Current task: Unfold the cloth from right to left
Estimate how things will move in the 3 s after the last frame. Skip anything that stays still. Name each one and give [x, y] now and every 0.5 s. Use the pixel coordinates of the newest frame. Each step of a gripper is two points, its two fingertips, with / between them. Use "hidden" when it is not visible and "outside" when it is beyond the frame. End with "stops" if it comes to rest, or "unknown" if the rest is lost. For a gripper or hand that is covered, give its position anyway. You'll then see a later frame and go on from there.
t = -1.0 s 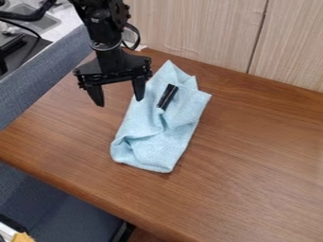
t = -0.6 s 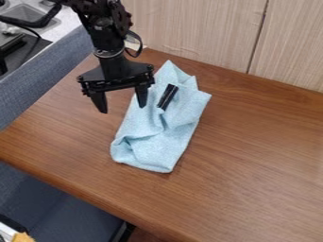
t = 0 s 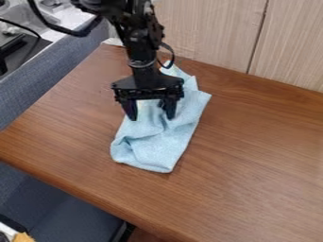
light blue cloth: [160, 121] [159, 121] [158, 120] [155, 118] [143, 116] [129, 115] [123, 113]
small black stick-shaped object: [167, 98] [157, 99] [156, 99] [142, 93] [110, 88] [88, 93] [82, 99]
black robot gripper: [134, 120]/[170, 119] [137, 122]/[157, 120] [142, 123]/[148, 123] [128, 114]/[133, 114] [95, 107]/[101, 106] [68, 111]/[80, 109] [56, 117]/[76, 112]

